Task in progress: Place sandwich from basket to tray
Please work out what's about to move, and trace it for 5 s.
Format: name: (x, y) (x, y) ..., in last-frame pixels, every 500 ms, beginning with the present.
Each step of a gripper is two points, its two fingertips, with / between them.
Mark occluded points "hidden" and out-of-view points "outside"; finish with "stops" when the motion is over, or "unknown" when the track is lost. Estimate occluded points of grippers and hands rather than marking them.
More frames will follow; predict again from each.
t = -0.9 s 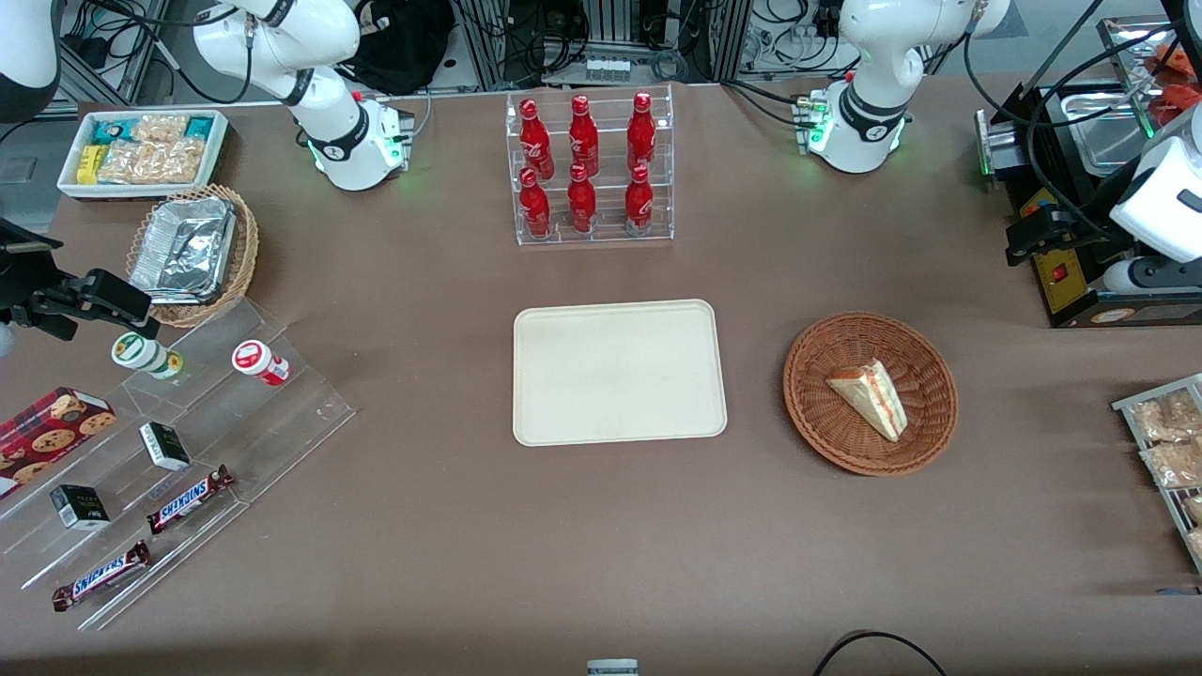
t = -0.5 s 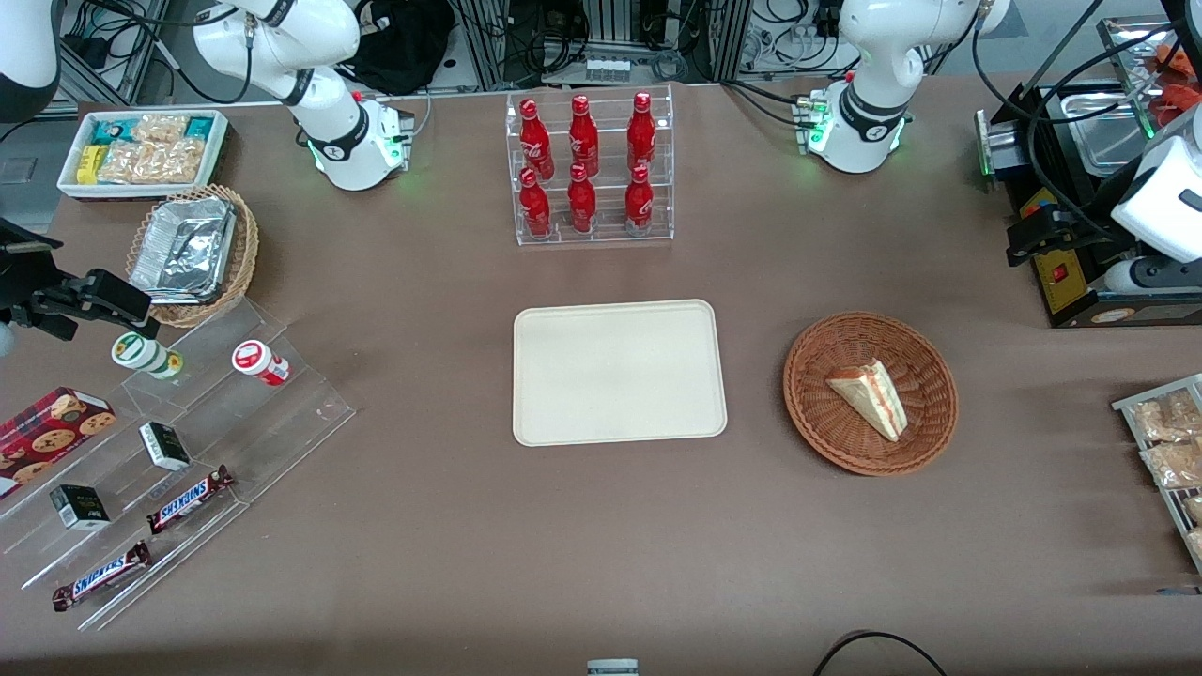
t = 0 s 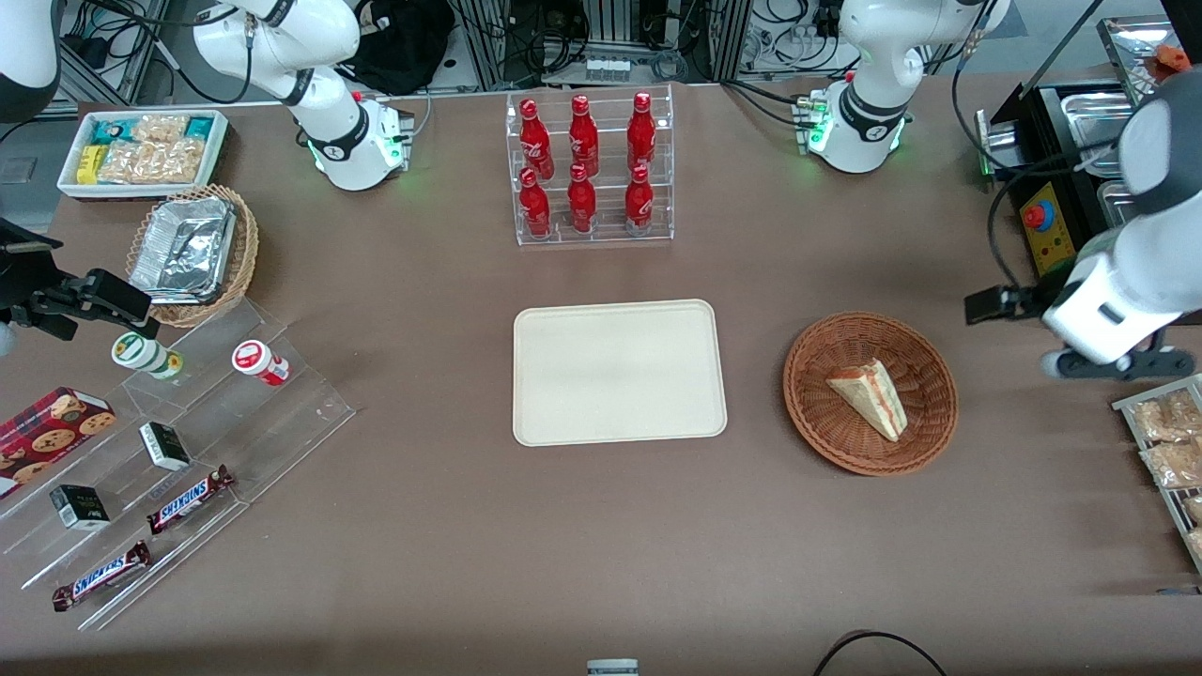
triangular sandwich: (870, 398) (870, 398) (870, 398) (870, 398) (870, 398) (873, 396) (851, 391) (744, 384) (656, 376) (622, 364) (616, 357)
gripper: (972, 316)/(1043, 314) (914, 363)/(974, 351) (887, 381)/(935, 355) (854, 395)/(893, 364) (851, 396)/(883, 369) (869, 387)/(879, 378) (845, 369)/(855, 364) (724, 347)/(732, 345) (647, 344)/(655, 343) (619, 341)/(626, 341) (615, 336)/(623, 336)

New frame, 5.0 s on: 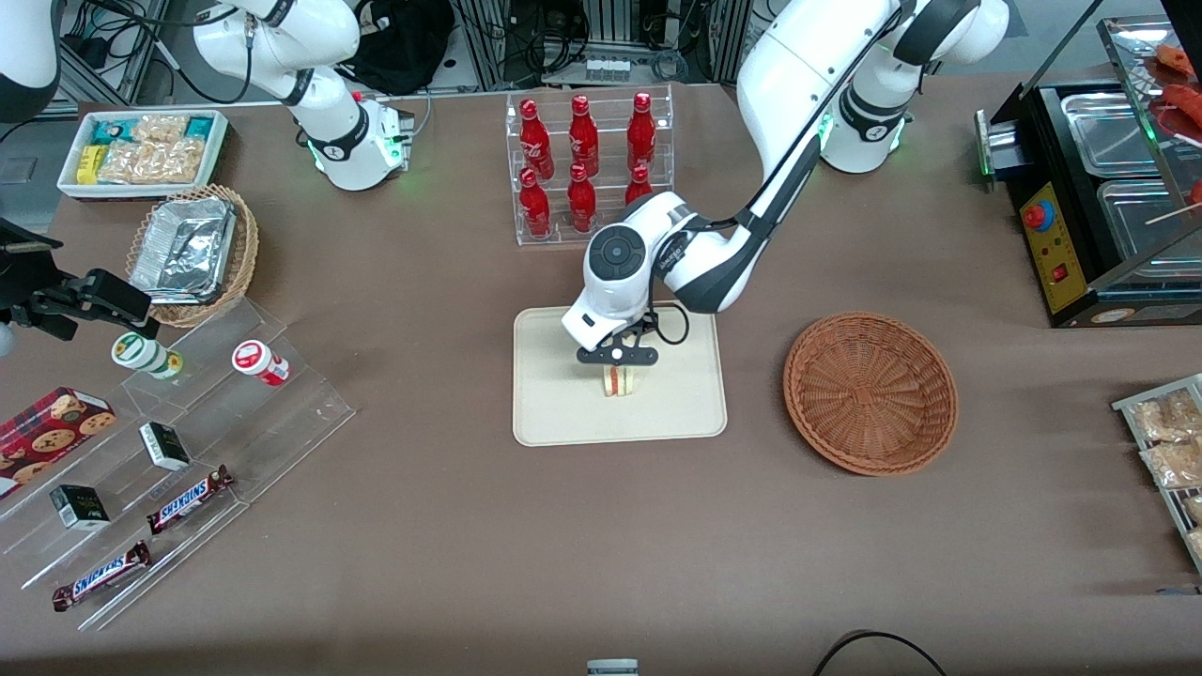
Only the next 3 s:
gripper: (615, 336)/(623, 336) (599, 339)/(633, 338) (661, 323)/(720, 312) (836, 300)/(904, 283) (965, 274)/(1039, 264) (993, 241)/(1072, 234) (999, 248)/(1078, 241)

